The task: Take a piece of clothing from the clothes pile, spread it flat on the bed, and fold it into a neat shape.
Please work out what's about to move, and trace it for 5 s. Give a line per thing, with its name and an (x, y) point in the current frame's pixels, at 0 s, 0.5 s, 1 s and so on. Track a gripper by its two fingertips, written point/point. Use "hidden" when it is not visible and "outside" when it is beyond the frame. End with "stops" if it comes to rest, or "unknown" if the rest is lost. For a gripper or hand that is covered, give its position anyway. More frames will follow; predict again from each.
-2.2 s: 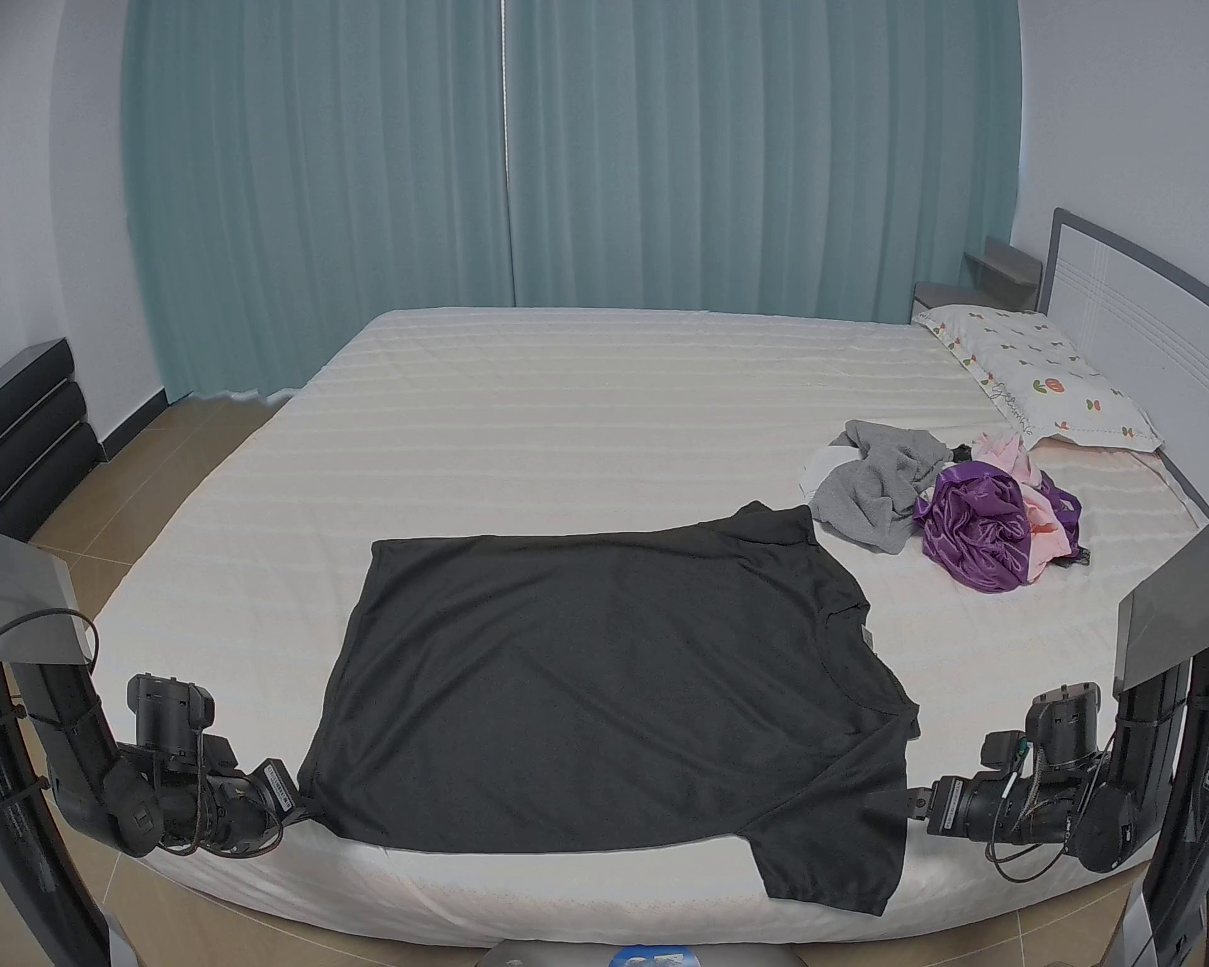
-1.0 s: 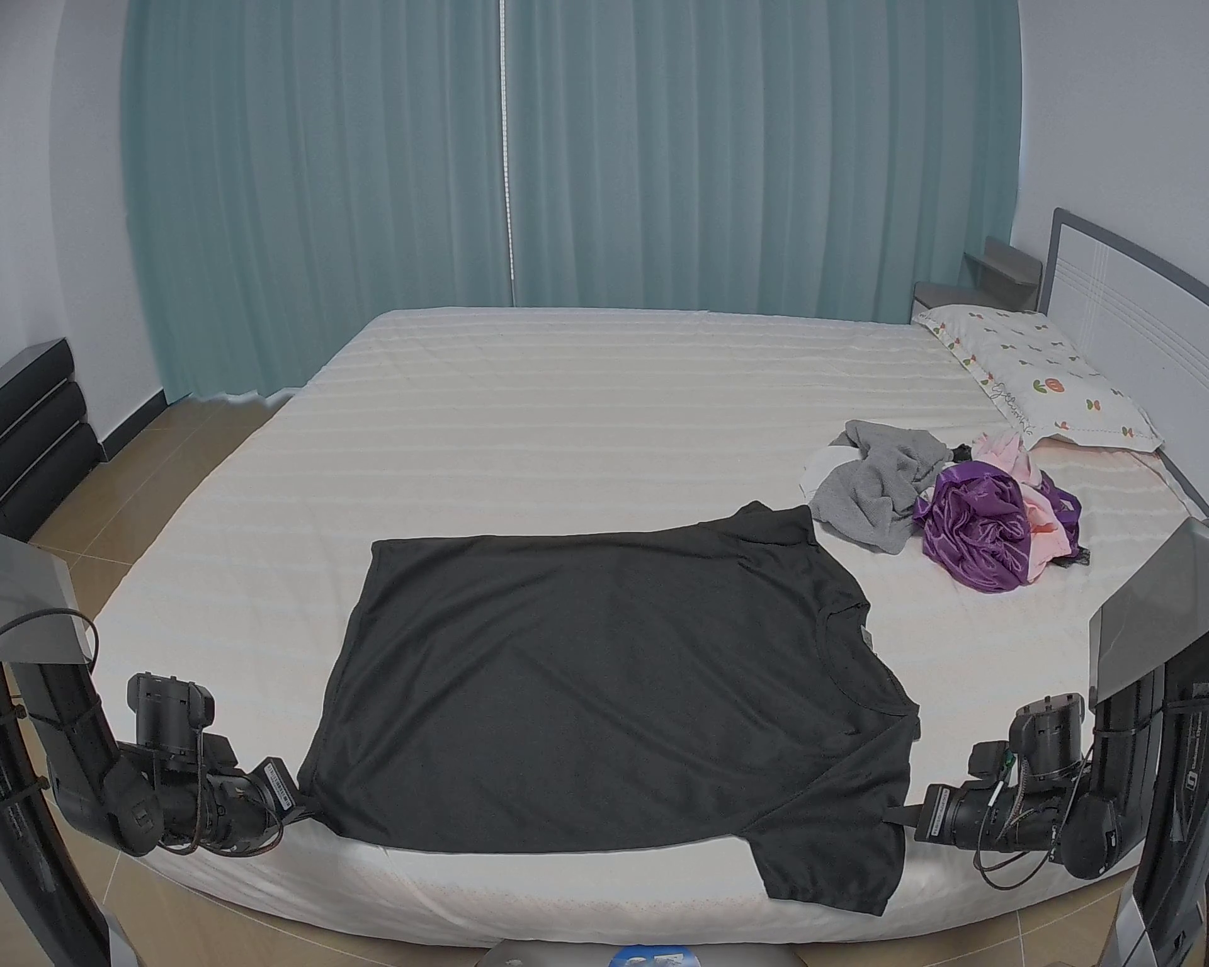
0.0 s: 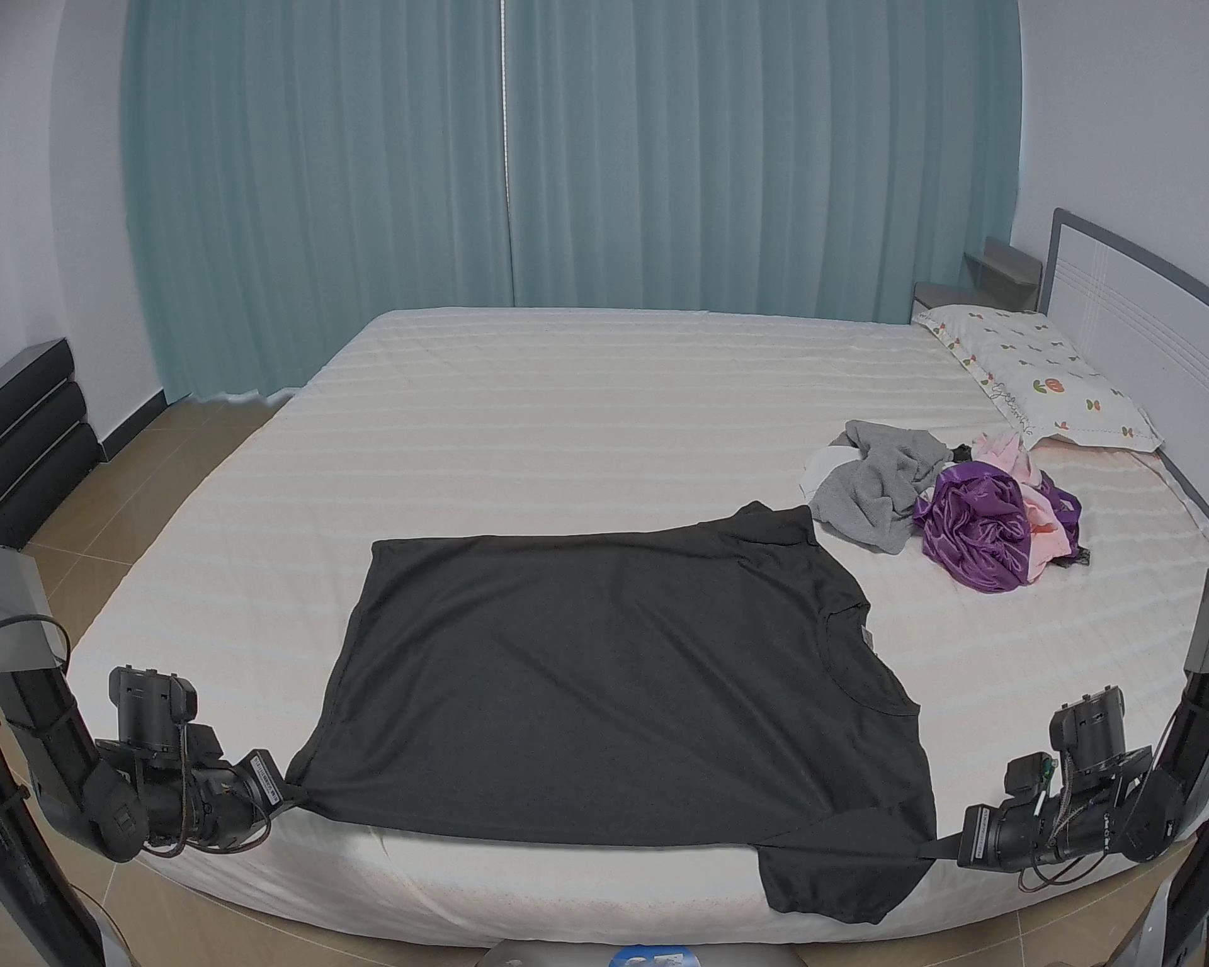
black T-shirt: (629, 697) (627, 704) (623, 720) (623, 727) (623, 737) (623, 740) (627, 723) (630, 706) (631, 695) stops
robot's left gripper: (302, 796)/(305, 793) (292, 815)/(296, 813) (287, 839)/(291, 838) (285, 852)/(289, 851) (280, 859)/(284, 859) (273, 864)/(278, 864) (270, 866)/(275, 866) (270, 795)/(274, 794) (280, 749)/(285, 747) (267, 780)/(271, 778) (275, 743)/(279, 741)
robot's right gripper: (922, 851)/(925, 852) (930, 865)/(933, 865) (941, 880)/(945, 880) (947, 886)/(950, 886) (953, 891)/(956, 891) (957, 890)/(960, 890) (962, 886)/(965, 886) (958, 824)/(961, 824) (958, 749)/(961, 750) (964, 764)/(967, 765) (956, 746)/(959, 747)

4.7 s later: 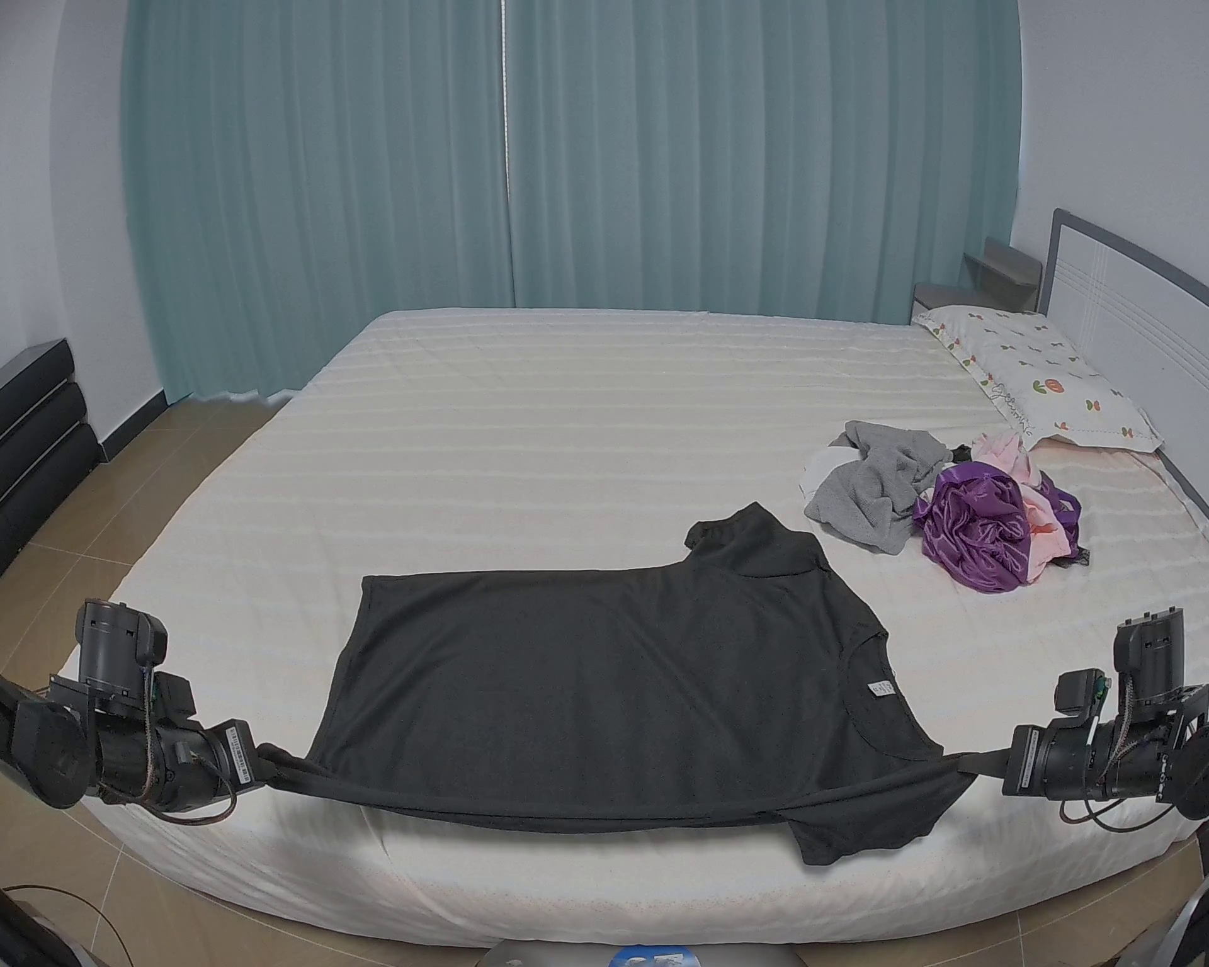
robot's left gripper: (267, 771)/(271, 769) (282, 726)/(286, 724) (308, 714)/(312, 711) (313, 718)/(317, 716) (291, 739)/(295, 737) (267, 776)/(271, 774) (273, 739)/(277, 737) (306, 716)/(310, 714) (319, 723)/(350, 706) (293, 712)/(355, 663) (328, 711)/(390, 655)
robot's right gripper: (964, 764)/(967, 764) (946, 733)/(949, 734) (923, 720)/(926, 721) (913, 708)/(916, 709) (931, 706)/(934, 708) (947, 721)/(950, 722) (933, 694)/(936, 696) (902, 683)/(904, 684) (879, 683)/(894, 692) (862, 651)/(909, 695) (877, 645)/(911, 704)

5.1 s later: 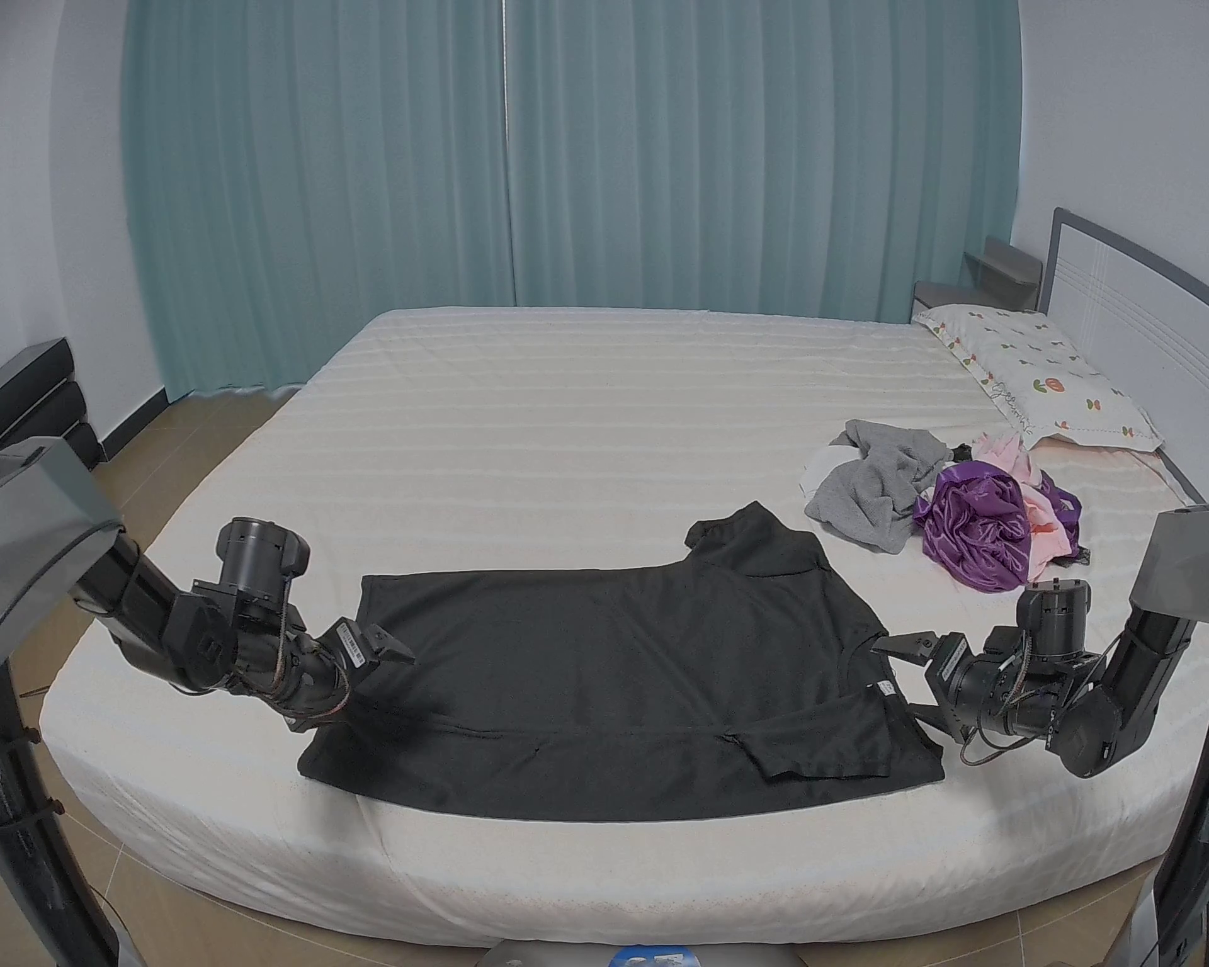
robot's left gripper: (342, 711)/(405, 657) (364, 697)/(421, 636) (347, 690)/(398, 626) (335, 679)/(388, 618) (335, 683)/(394, 639) (353, 679)/(365, 670) (338, 678)/(341, 675) (332, 676)/(336, 673) (332, 676)/(335, 673) (332, 677)/(335, 674) (323, 680)/(326, 677)
robot's right gripper: (878, 648)/(911, 707) (877, 659)/(910, 718) (876, 665)/(909, 723) (876, 666)/(909, 724) (873, 668)/(907, 726) (874, 668)/(908, 726) (876, 661)/(909, 719) (859, 668)/(903, 705) (842, 666)/(888, 694) (867, 698)/(872, 700) (888, 691)/(890, 692)

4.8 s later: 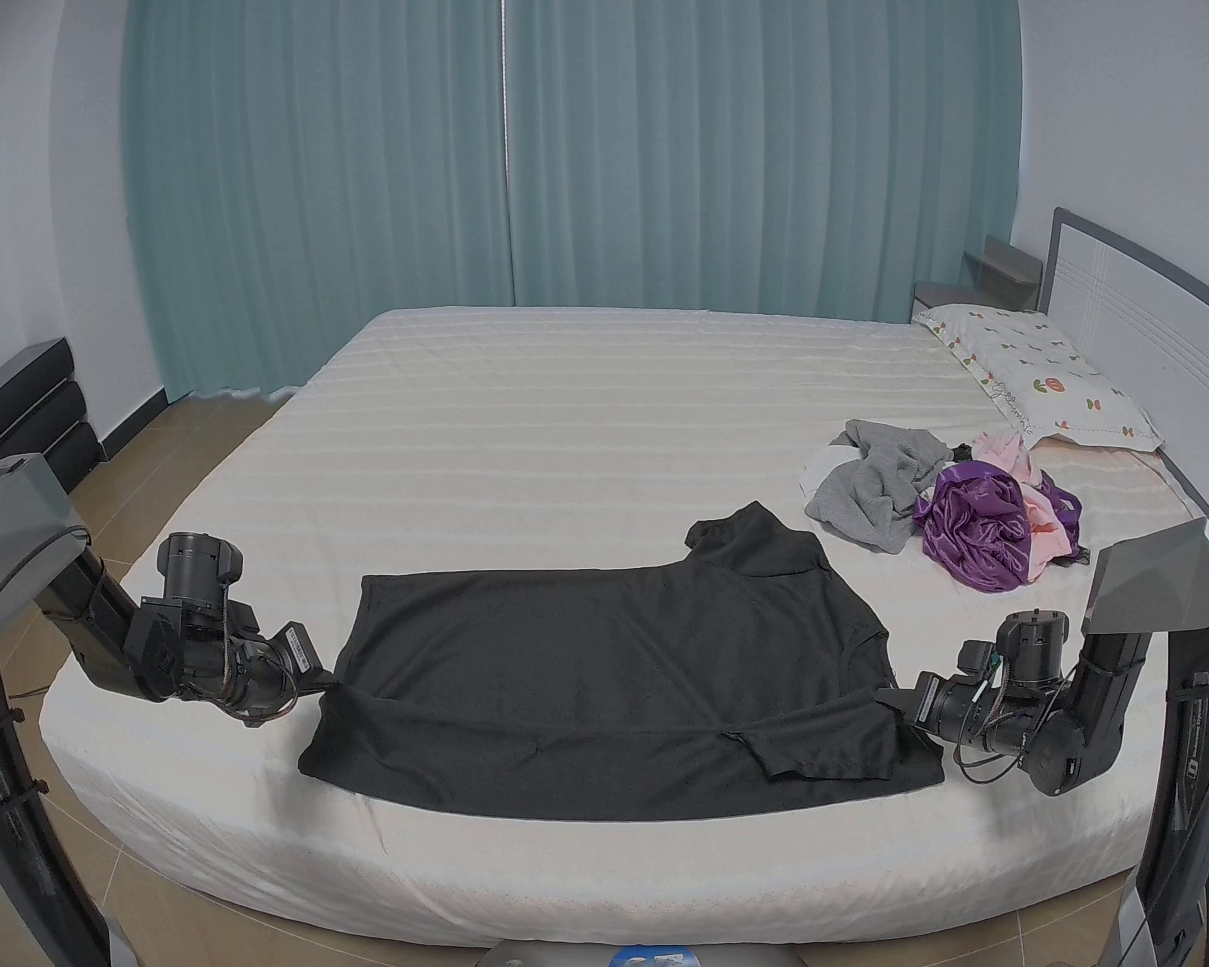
black T-shirt: (623, 686) (623, 684) (623, 683) (623, 682) (623, 680) (623, 680) (623, 680) (623, 680) (623, 678) (647, 681) (651, 679)
robot's left gripper: (328, 682)/(331, 679) (308, 678)/(312, 676) (302, 679)/(305, 676) (311, 682)/(315, 679) (323, 692)/(326, 689) (316, 710)/(341, 690) (289, 713)/(343, 661) (305, 766)/(352, 703) stops
robot's right gripper: (880, 695)/(883, 697) (900, 684)/(902, 685) (904, 678)/(907, 678) (889, 671)/(891, 672) (874, 660)/(876, 661) (862, 667)/(875, 673) (857, 655)/(898, 699) (831, 702)/(872, 759) stops

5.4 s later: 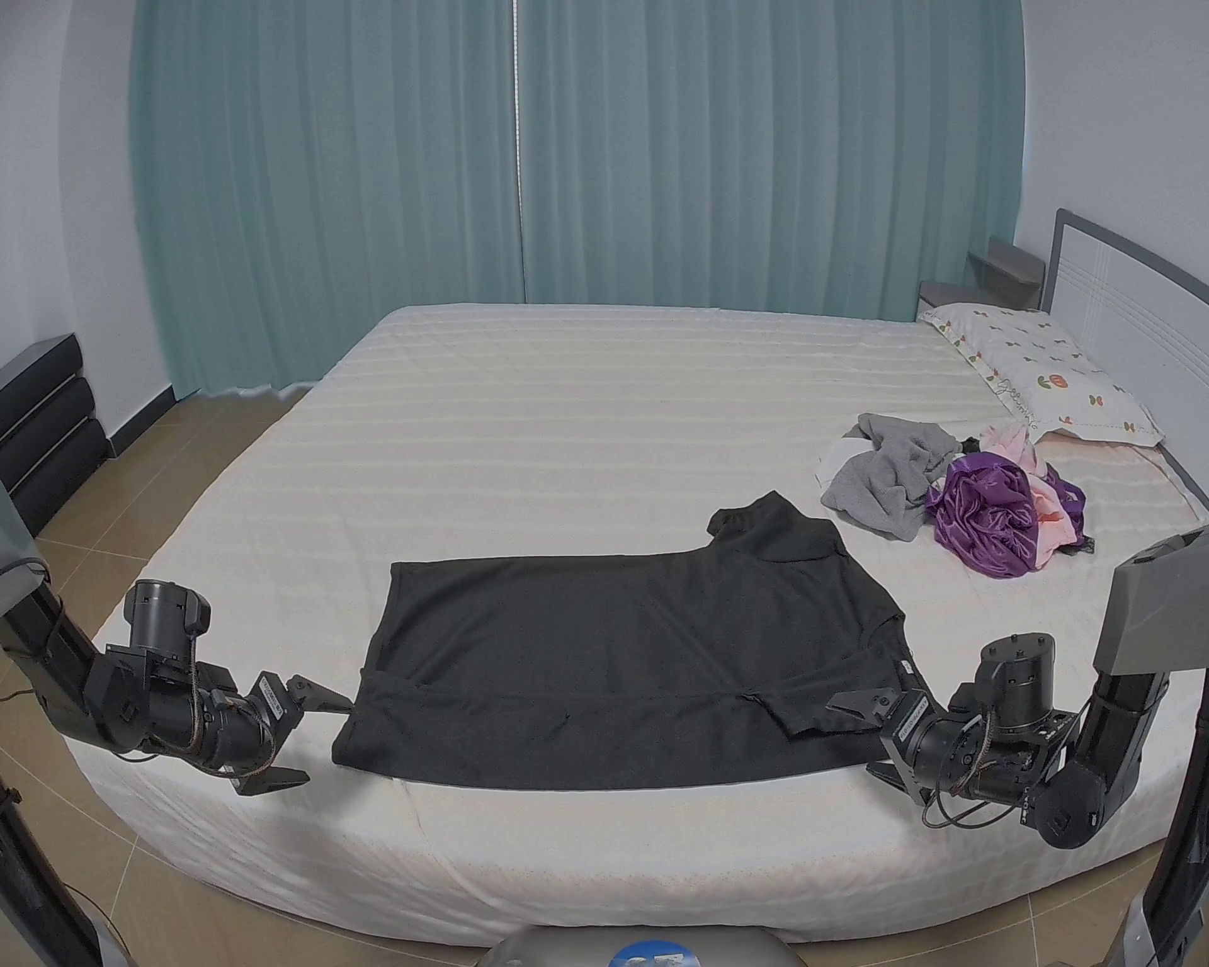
black T-shirt: (646, 661) (646, 661) (646, 661) (646, 661) (646, 661) (646, 661) (646, 661) (647, 665) (648, 671) (654, 693) (654, 693)
robot's left gripper: (307, 773)/(351, 707) (307, 770)/(352, 704) (308, 770)/(352, 703) (308, 771)/(352, 705) (308, 771)/(353, 705) (308, 771)/(352, 705) (307, 770)/(352, 704) (307, 769)/(352, 703) (306, 765)/(351, 699) (309, 768)/(354, 702) (305, 740)/(350, 673)
robot's right gripper: (834, 704)/(872, 766) (831, 684)/(867, 747) (828, 669)/(865, 733) (828, 674)/(867, 737) (851, 705)/(853, 709) (862, 697)/(864, 701) (871, 707)/(873, 711) (850, 705)/(895, 762) (881, 657)/(919, 721) stops

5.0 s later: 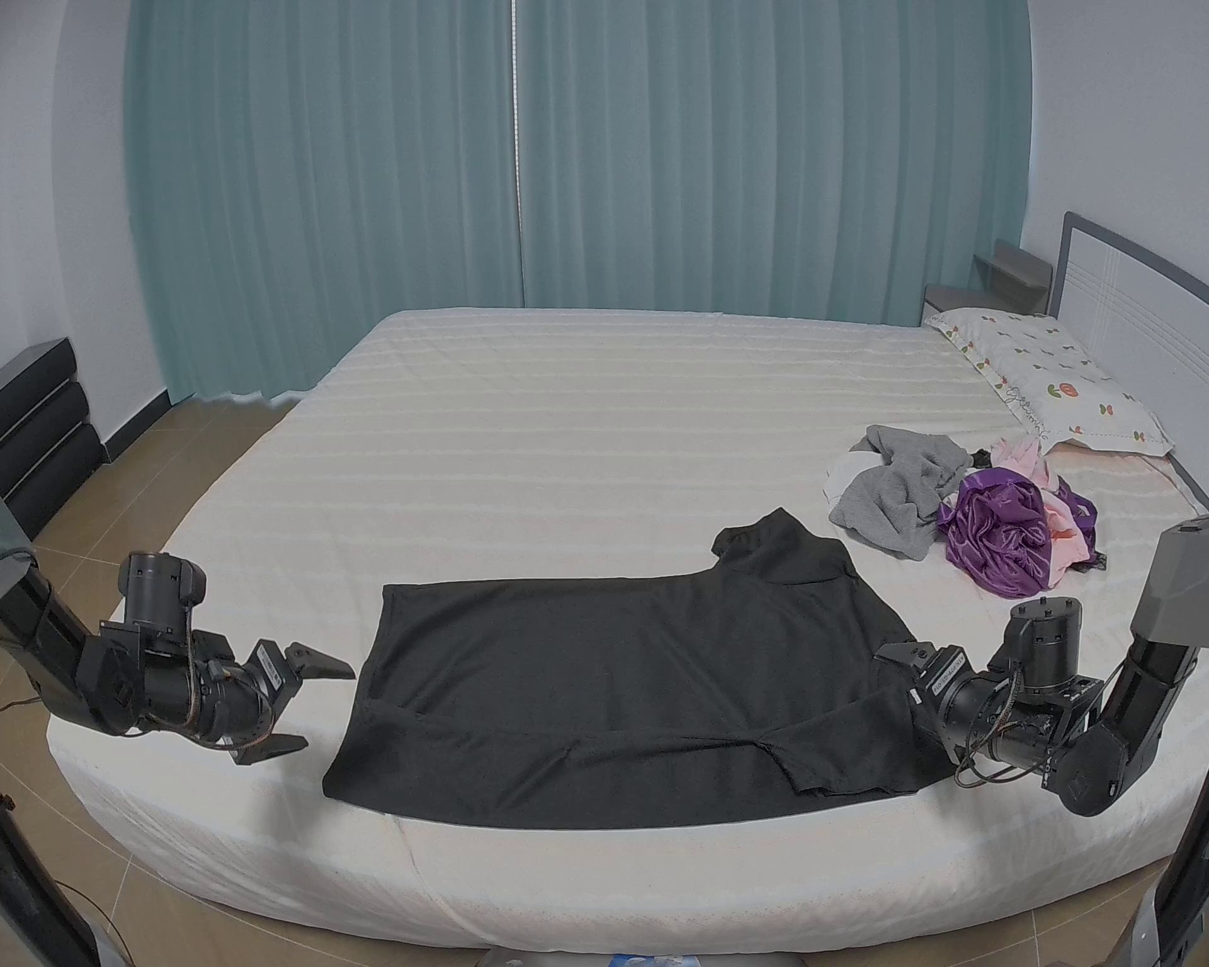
robot's left gripper: (305, 740)/(350, 673) (331, 606)/(375, 540) (386, 578)/(433, 525) (387, 596)/(433, 546) (381, 590)/(425, 540) (380, 593)/(424, 544) (377, 594)/(420, 544) (389, 578)/(399, 567) (380, 568)/(382, 565) stops
robot's right gripper: (882, 655)/(919, 721) (880, 658)/(912, 726) (892, 651)/(917, 722) (891, 661)/(917, 731) (888, 664)/(914, 734) (884, 669)/(911, 738) (884, 669)/(911, 738) (884, 669)/(910, 738) (884, 668)/(911, 737) (885, 636)/(911, 704) (857, 568)/(898, 624)

